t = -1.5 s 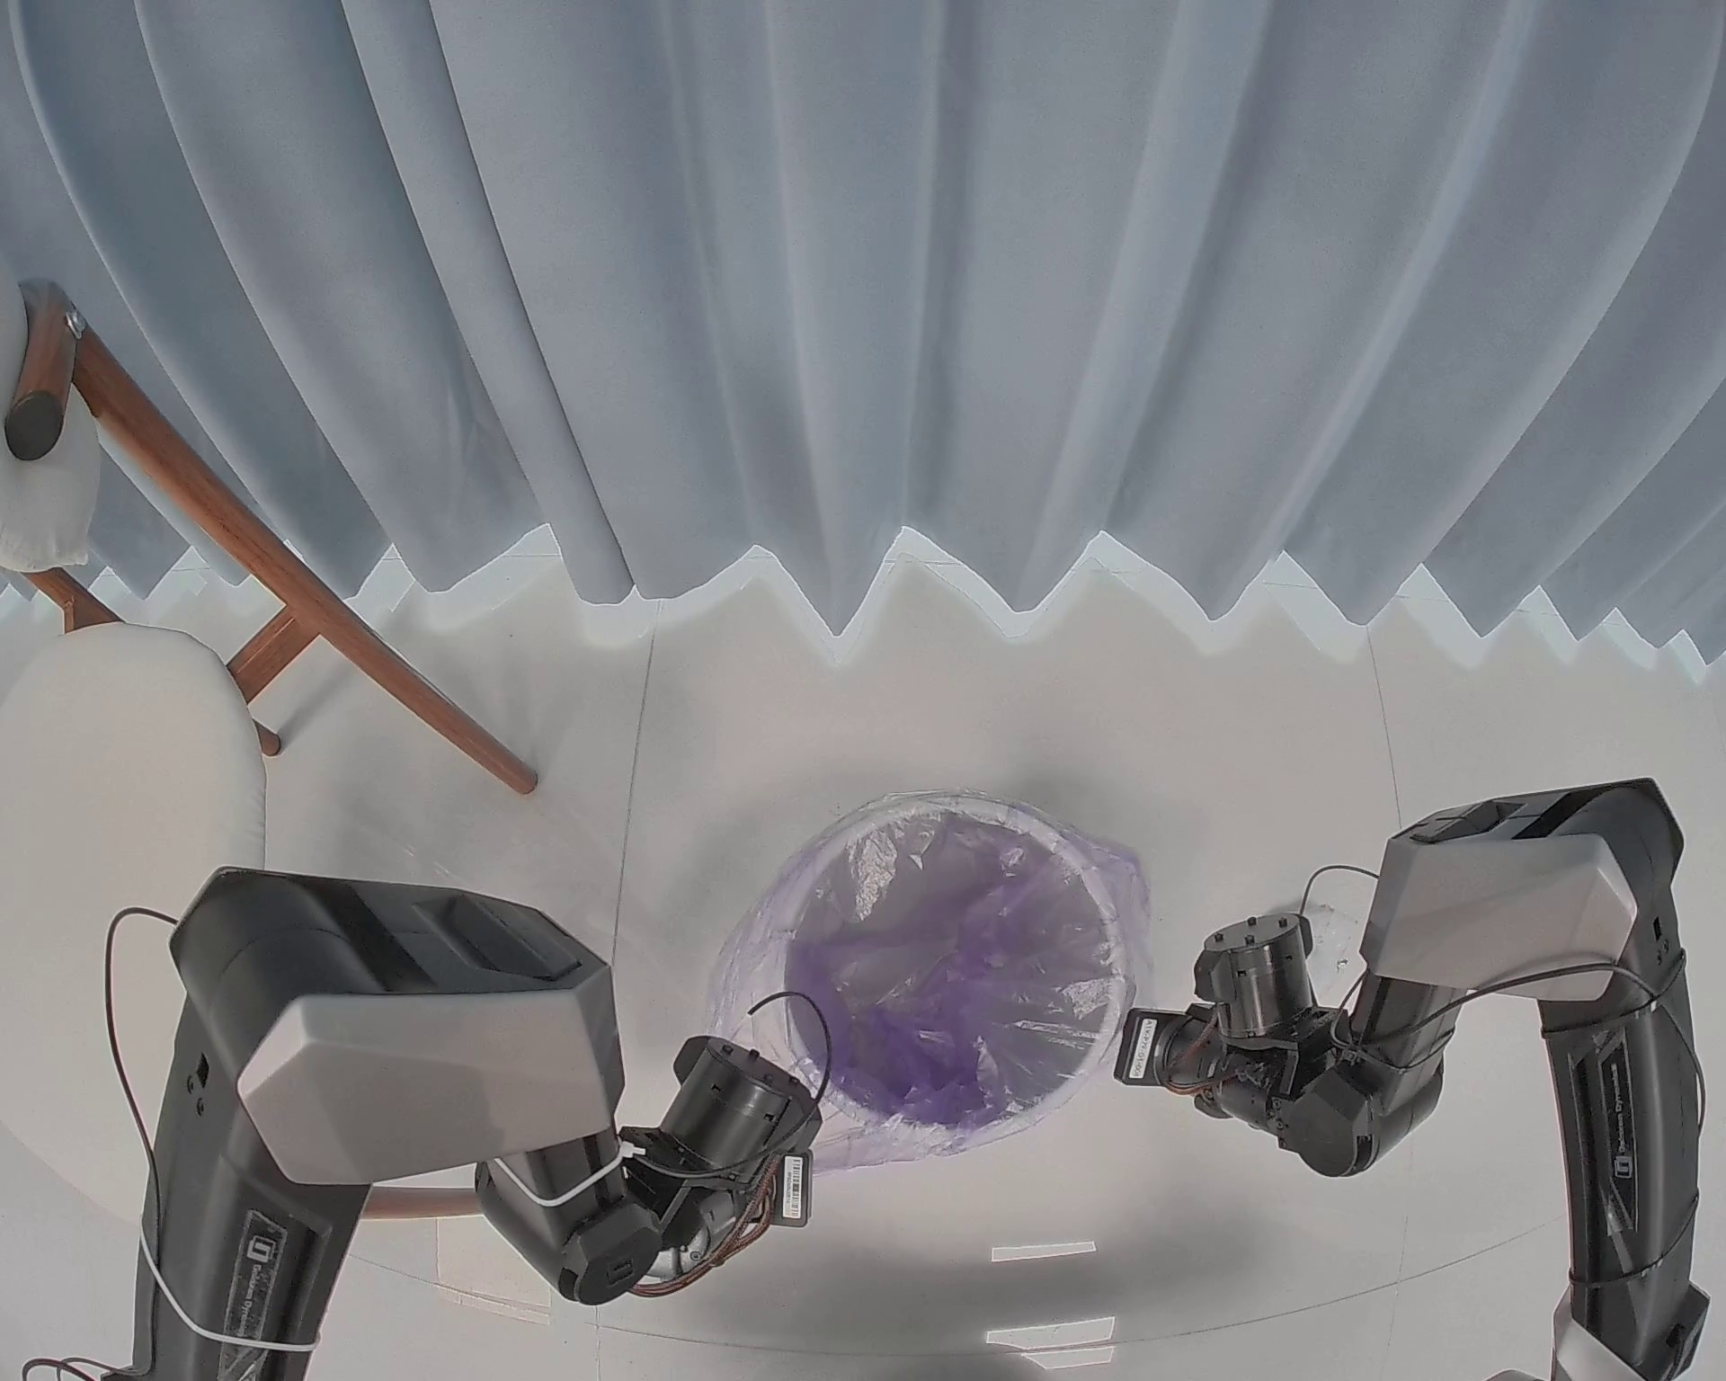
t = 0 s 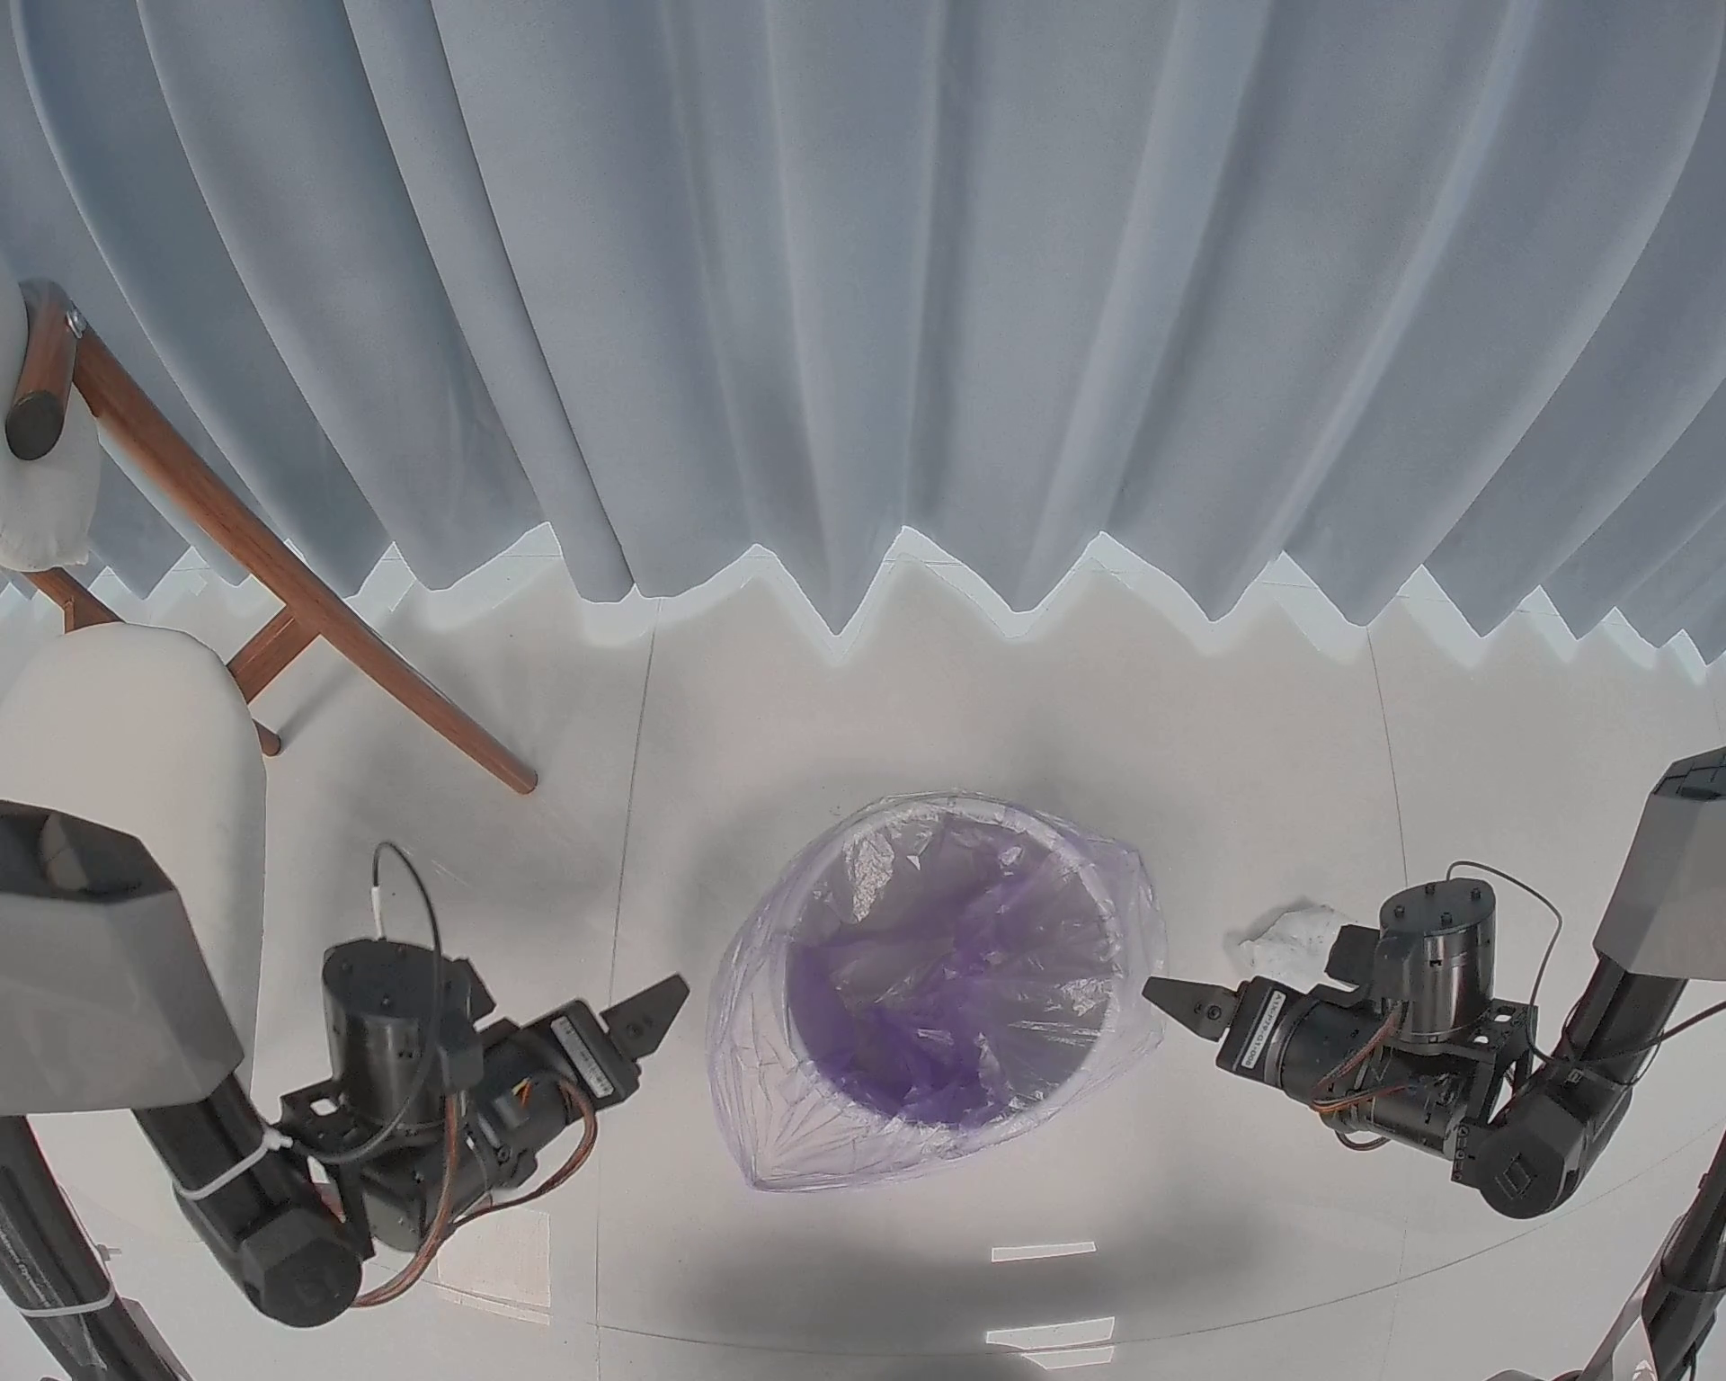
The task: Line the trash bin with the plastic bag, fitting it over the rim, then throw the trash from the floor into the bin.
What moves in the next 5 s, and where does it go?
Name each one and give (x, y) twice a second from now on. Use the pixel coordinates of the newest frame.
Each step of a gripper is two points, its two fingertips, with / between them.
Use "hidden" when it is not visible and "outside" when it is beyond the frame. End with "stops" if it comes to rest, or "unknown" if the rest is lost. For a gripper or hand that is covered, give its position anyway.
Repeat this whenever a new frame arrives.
white round trash bin: (949, 971) (946, 971) (944, 971) (952, 976) (1006, 1000) (1060, 1025) (1089, 1057) (1089, 1054) (1082, 1045) (1059, 1021) (1037, 1001)
purple plastic bag: (933, 985) (930, 985) (927, 986) (936, 993) (991, 1024) (1046, 1055) (1072, 1079) (1069, 1076) (1057, 1069) (1040, 1048) (1021, 1033)
robot's left gripper: (568, 1041)/(678, 989) (608, 947)/(722, 908) (567, 860)/(680, 808) (552, 819)/(665, 762) (564, 840)/(677, 789) (623, 1003)/(710, 955) (711, 1157)/(815, 1166) (742, 1144)/(854, 1145) (767, 1063)/(778, 1061) (725, 1008)/(730, 1006) (716, 984)/(722, 981)
robot's right gripper: (1155, 995)/(1250, 1030) (1065, 1036)/(1178, 1052) (1011, 1011)/(1126, 1028) (1057, 1010)/(1071, 1012) (1133, 976)/(1149, 975) (1227, 993)/(1241, 992) (1254, 1028)/(1268, 1025) (1250, 1017)/(1265, 1015) (1246, 1011)/(1260, 1009) (1233, 993)/(1246, 992) (1208, 963)/(1220, 963)

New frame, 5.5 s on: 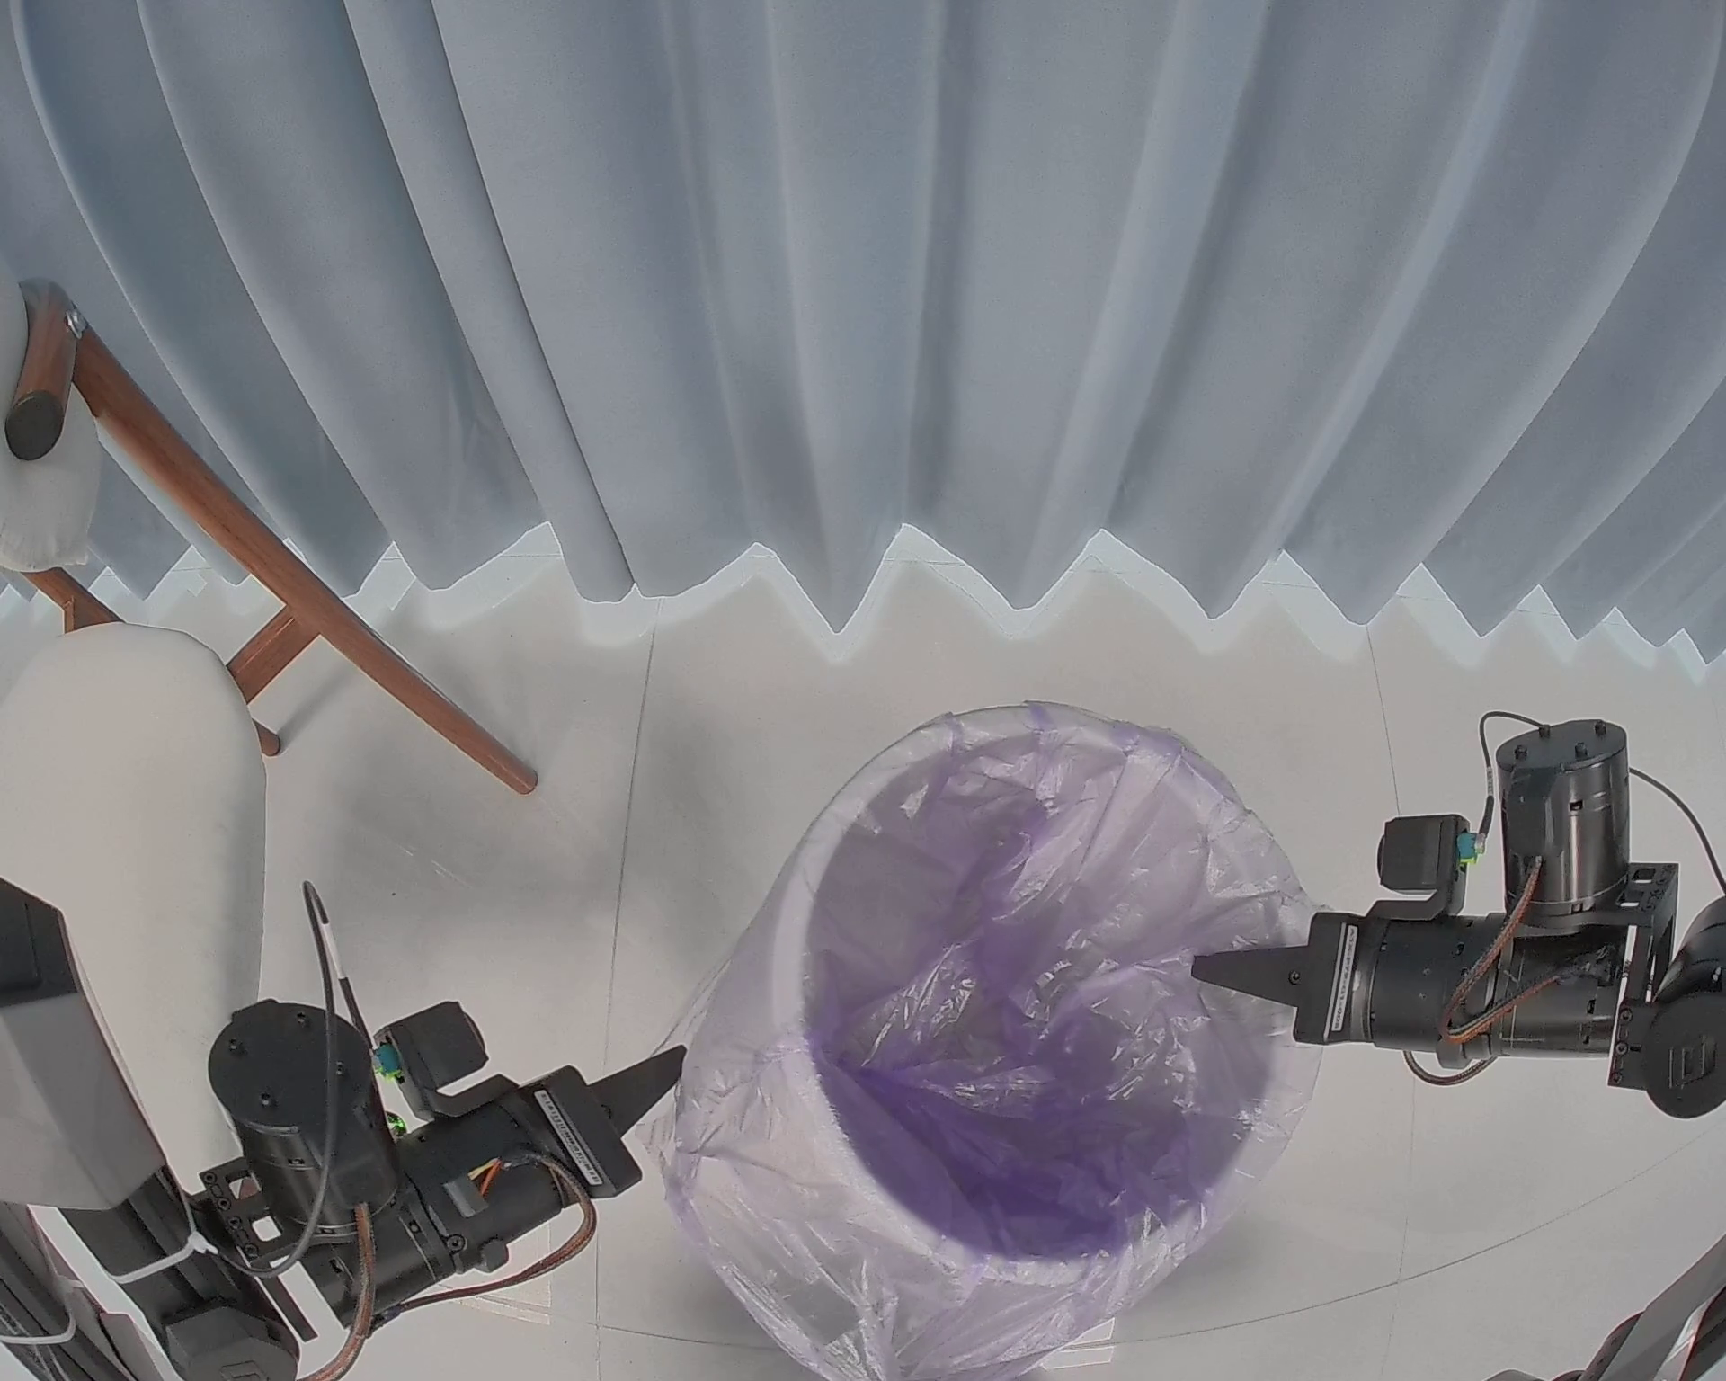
white round trash bin: (1033, 1001) (1031, 994) (1060, 1041) (1041, 1058) (1022, 1074) (1018, 1087) (1028, 1093) (1010, 1090) (966, 1063) (890, 1063) (858, 1047)
purple plastic bag: (1006, 1041) (1012, 1027) (1054, 1065) (1042, 1076) (1030, 1086) (1029, 1092) (1040, 1093) (1015, 1093) (966, 1071) (912, 1063) (874, 1049)
robot's left gripper: (678, 1060)/(683, 1058) (573, 1073)/(679, 1026) (564, 1041)/(685, 1034) (663, 1069)/(801, 1107) (742, 1083)/(885, 1116) (805, 1046)/(899, 1059) (849, 1057)/(870, 1060) (821, 1047)/(842, 1049) (756, 1030)/(777, 1031) (660, 1011)/(677, 1014) (628, 974)/(644, 976)
robot's right gripper: (1203, 971)/(1216, 972) (1205, 956)/(1219, 957) (1234, 978)/(1248, 974) (1214, 987)/(1230, 980) (1180, 989)/(1196, 982) (1173, 995)/(1190, 987) (1153, 1004)/(1211, 975) (1140, 979)/(1268, 927) (1178, 872)/(1296, 882) (1186, 793)/(1277, 863) (1161, 865)/(1257, 922)

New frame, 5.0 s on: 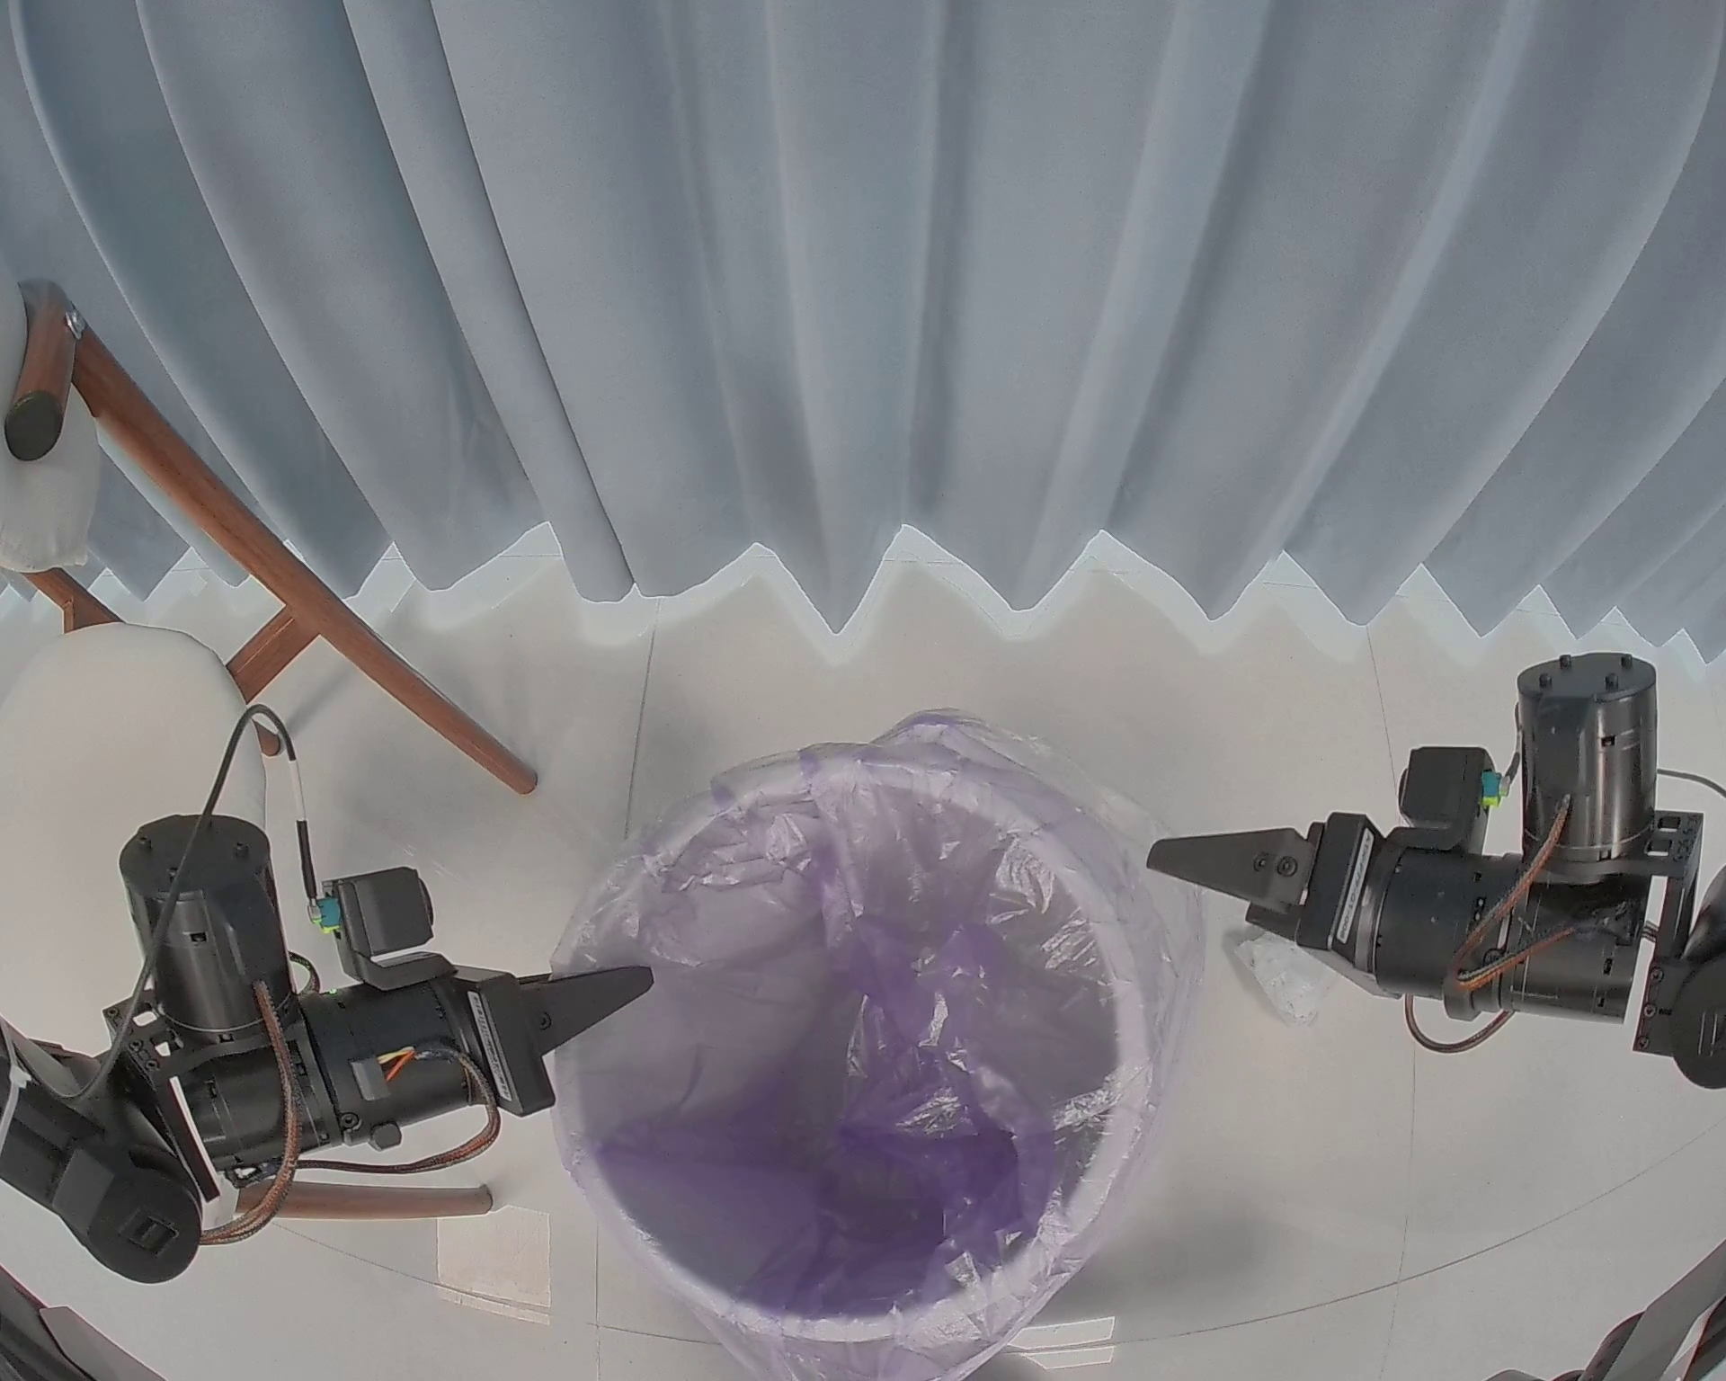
white round trash bin: (858, 1047) (855, 1035) (853, 1031) (846, 1025) (838, 1017) (834, 1009) (857, 1002) (899, 1026) (920, 1057) (862, 1011) (839, 983)
purple plastic bag: (874, 1049) (867, 1043) (859, 1043) (846, 1037) (838, 1032) (832, 1026) (848, 1022) (889, 1038) (909, 1063) (857, 1013) (835, 983)
robot's left gripper: (628, 974)/(644, 976) (632, 939)/(648, 940) (632, 921)/(648, 921) (619, 893)/(634, 892) (614, 884)/(630, 882) (603, 860)/(620, 857) (671, 886)/(691, 886) (748, 909)/(766, 913) (826, 913)/(841, 921) (809, 860)/(849, 895) (779, 755)/(874, 831)
robot's right gripper: (1161, 865)/(1257, 922) (1165, 895)/(1194, 910) (1172, 935)/(1179, 937) (1131, 933)/(1138, 934) (1152, 969)/(1192, 971) (1275, 923)/(1371, 946) (1355, 888)/(1438, 916) (1397, 906)/(1472, 930) (1406, 931)/(1479, 952) (1415, 958)/(1486, 974) (1415, 971)/(1486, 985)

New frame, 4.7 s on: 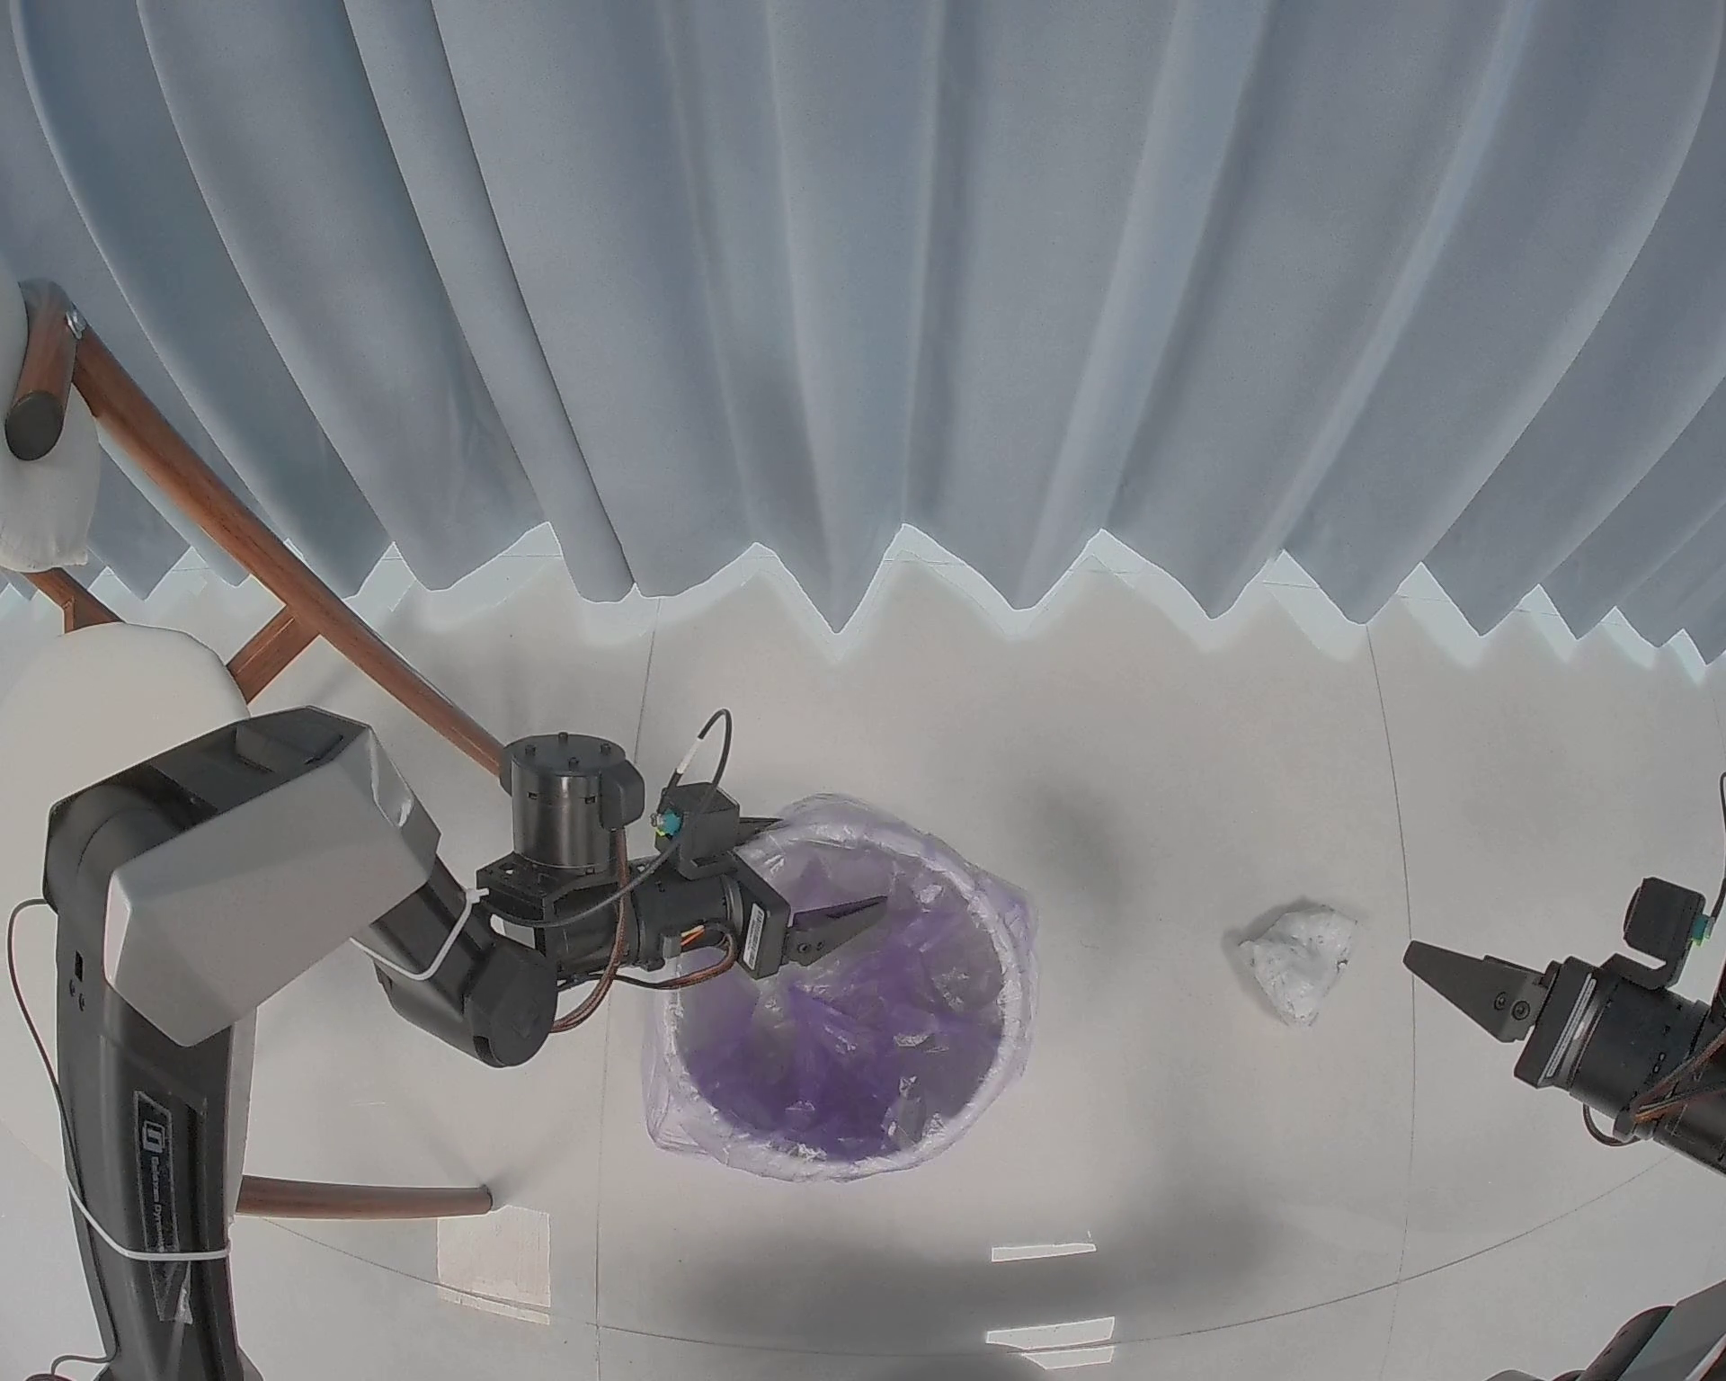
white round trash bin: (839, 993) (839, 976) (839, 966) (839, 966) (839, 966) (860, 972) (869, 962) (833, 975) (818, 1029) (824, 1061) (824, 1069)
purple plastic bag: (836, 993) (834, 976) (833, 966) (833, 966) (833, 966) (859, 972) (875, 962) (849, 972) (840, 1023) (844, 1056) (842, 1065)
robot's left gripper: (789, 828)/(878, 902) (738, 710)/(841, 780) (626, 904)/(750, 930) (619, 1061)/(749, 1048) (656, 1065)/(773, 1030) (721, 1003)/(735, 998) (691, 970)/(706, 964) (627, 1012)/(641, 1009) (626, 1013)/(641, 1013) (634, 1030)/(649, 1031) (636, 1028)/(651, 1030)
robot's right gripper: (1415, 959)/(1487, 975) (1415, 972)/(1487, 986) (1418, 976)/(1489, 990) (1427, 993)/(1498, 1006) (1429, 996)/(1500, 1009) (1426, 1010)/(1498, 1021) (1400, 955)/(1475, 975) (1312, 961)/(1366, 983) (1200, 1056)/(1254, 1049) (1128, 1015)/(1192, 1013) (1096, 1042)/(1165, 1039)

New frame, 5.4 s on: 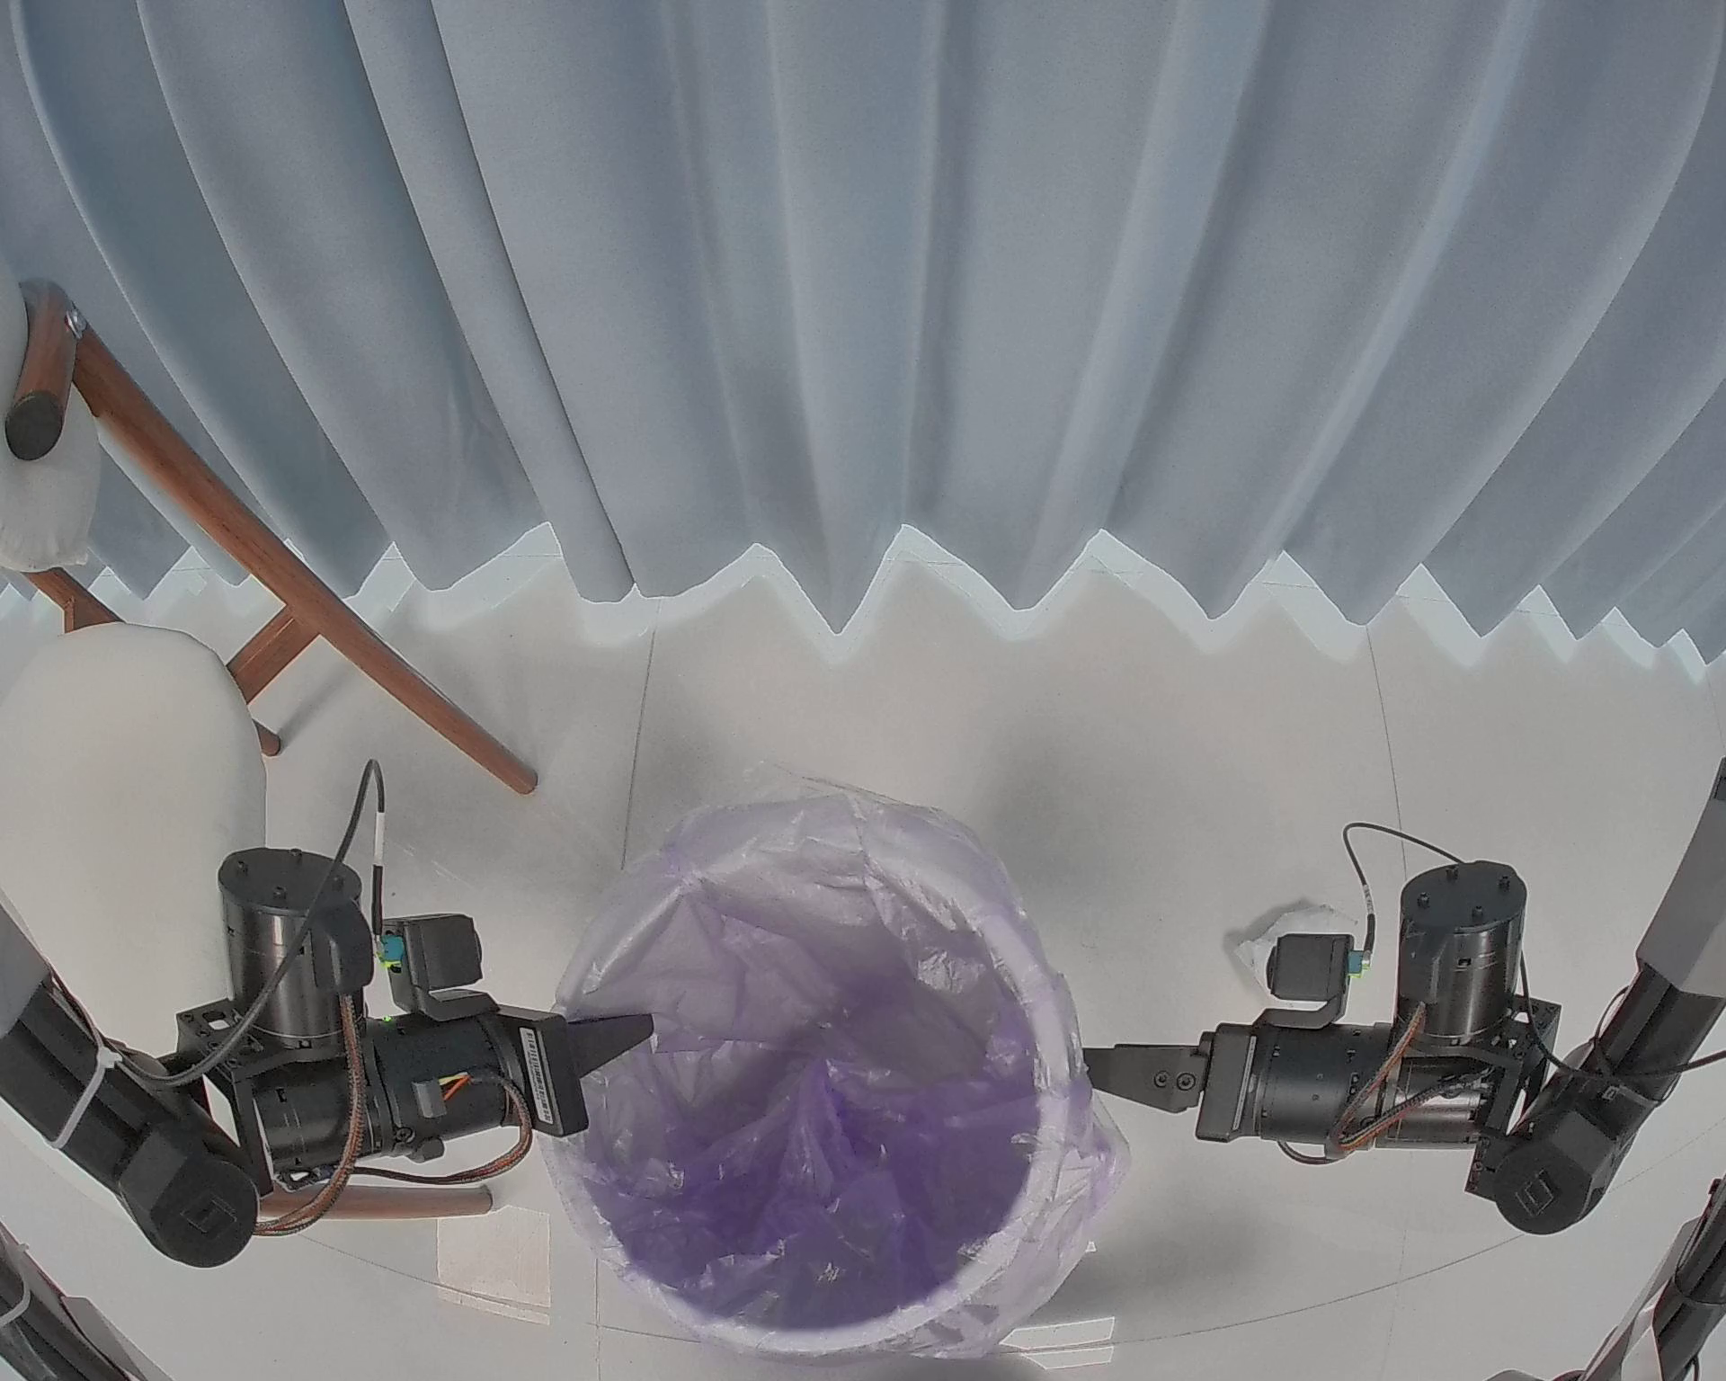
white round trash bin: (820, 1073) (820, 1066) (819, 1057) (812, 1042) (800, 1031) (793, 1025) (793, 1028) (793, 1033) (796, 1039) (798, 1036) (788, 989)
purple plastic bag: (833, 1073) (833, 1070) (832, 1065) (825, 1049) (811, 1037) (805, 1032) (804, 1036) (801, 1044) (814, 1044) (798, 1033) (781, 984)
robot's left gripper: (636, 1023)/(650, 1024) (637, 1015)/(652, 1016) (632, 980)/(647, 981) (618, 959)/(632, 960) (608, 951)/(622, 952) (606, 954)/(620, 954) (608, 950)/(622, 951) (608, 954)/(622, 955) (607, 948)/(621, 949) (606, 943)/(621, 943) (585, 916)/(600, 916)
robot's right gripper: (1052, 1067)/(1121, 1062) (1075, 1067)/(1080, 1067) (1075, 1065)/(1080, 1065) (1113, 1144)/(1166, 1141) (1097, 1094)/(1157, 1101) (1066, 1049)/(1121, 1066) (1032, 1012)/(1089, 1049) (1022, 1047)/(1026, 1050) (1092, 1047)/(1097, 1048) (1063, 1017)/(1072, 1018) (1110, 906)/(1175, 946)

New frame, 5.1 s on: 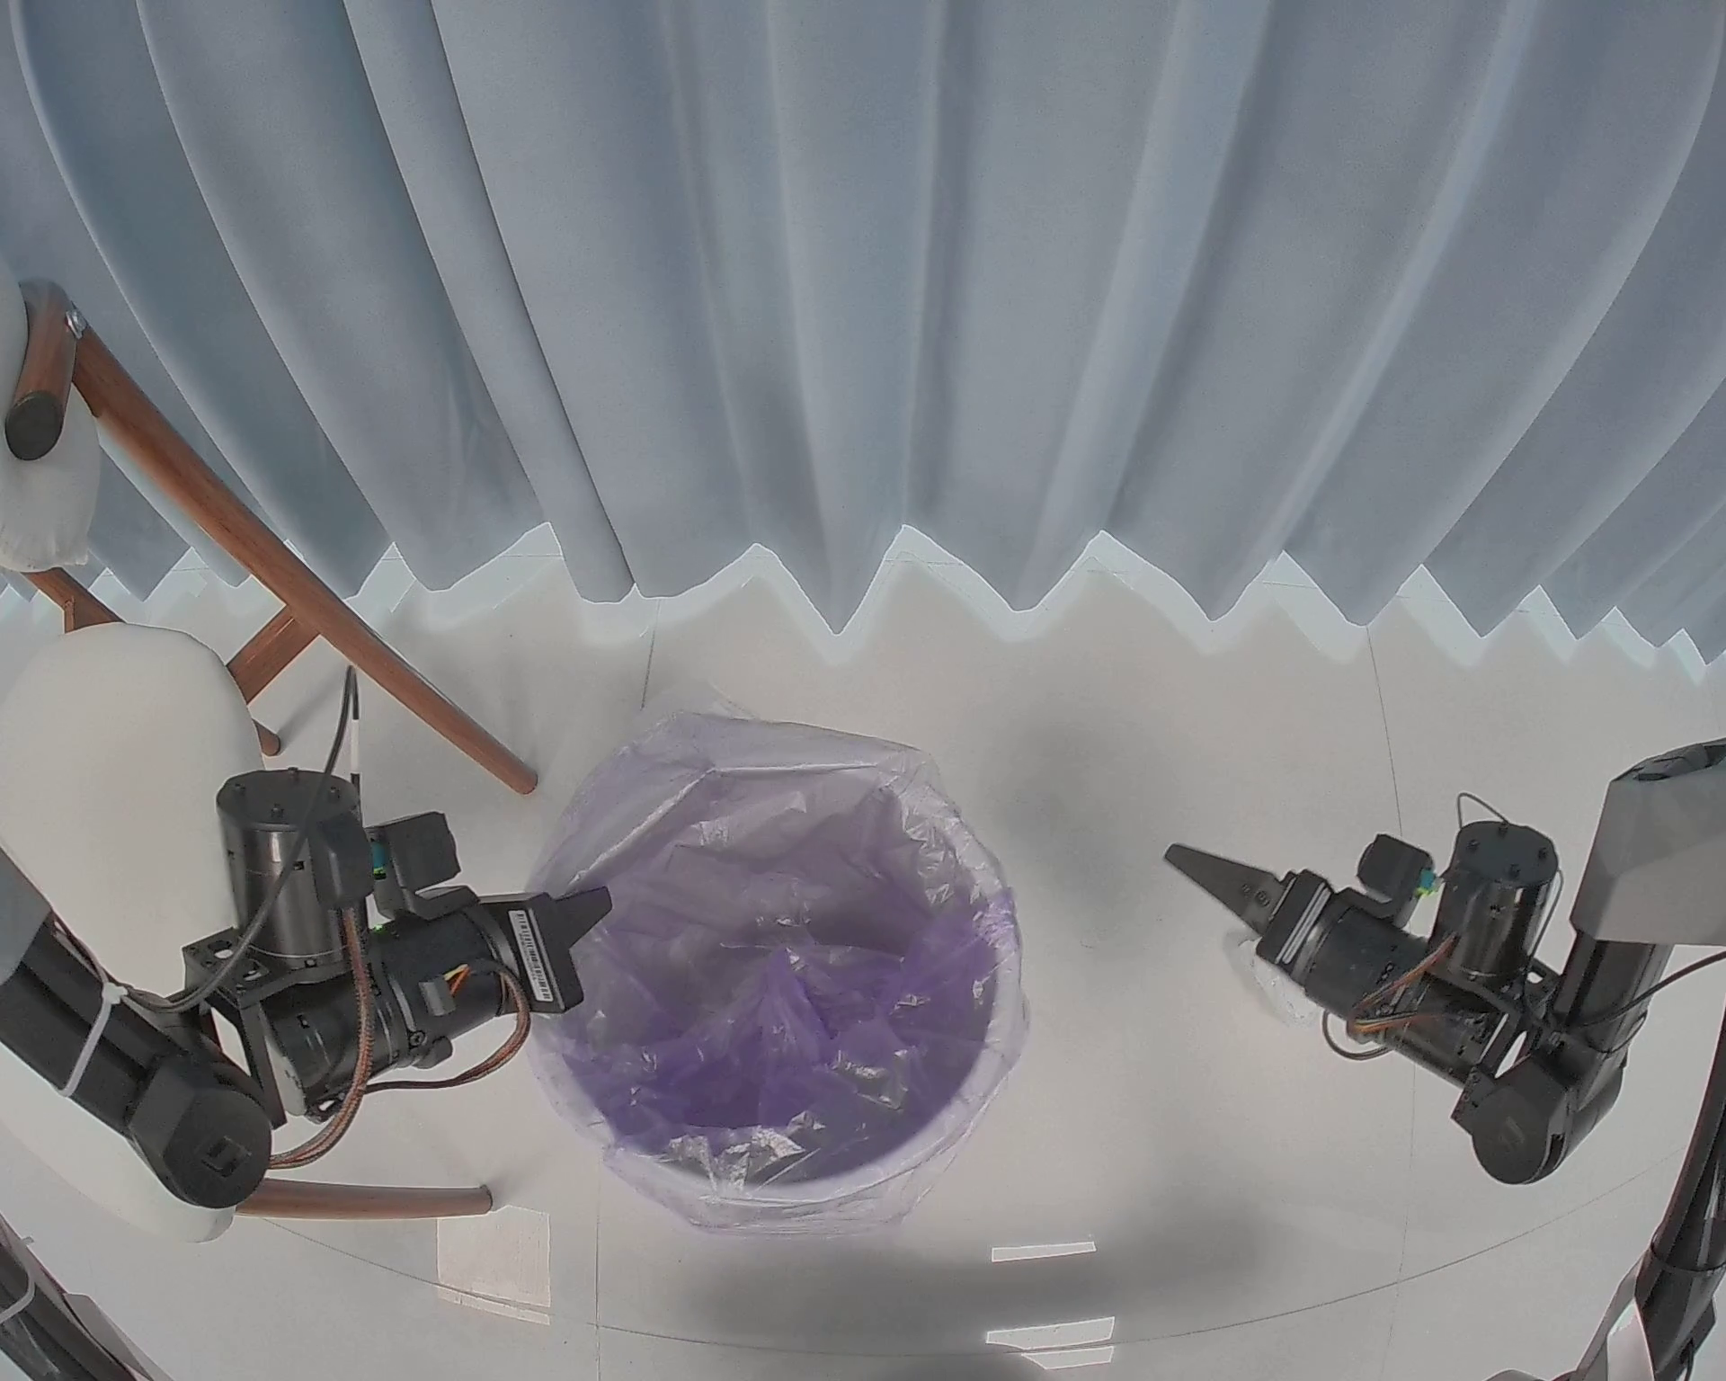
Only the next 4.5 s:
white round trash bin: (785, 976) (862, 927) (889, 911) (875, 933) (871, 931) (870, 921) (869, 911) (866, 892) stops
purple plastic bag: (777, 971) (849, 924) (873, 906) (864, 929) (860, 928) (859, 918) (858, 909) (858, 890) stops
crumpled white paper: (1294, 960) (1294, 960) (1294, 960) (1294, 960) (1294, 959) (1292, 953) (1290, 947) (1289, 937) (1285, 950) (1305, 912)
robot's left gripper: (589, 900)/(604, 899) (680, 864)/(696, 863) (728, 874)/(744, 872) (690, 923)/(793, 914) (598, 962)/(734, 962) (481, 926)/(620, 946) (428, 915)/(561, 955) (400, 883)/(528, 910) (375, 872)/(500, 888) (366, 864)/(489, 878)
robot's right gripper: (1174, 863)/(1231, 912) (1300, 787)/(1346, 848) (1333, 791)/(1383, 842) (1337, 803)/(1389, 850) (1349, 838)/(1405, 882) (1329, 841)/(1404, 878) (1304, 890)/(1383, 905) (1276, 895)/(1355, 906) (1264, 921)/(1302, 925) (1311, 871)/(1316, 872)

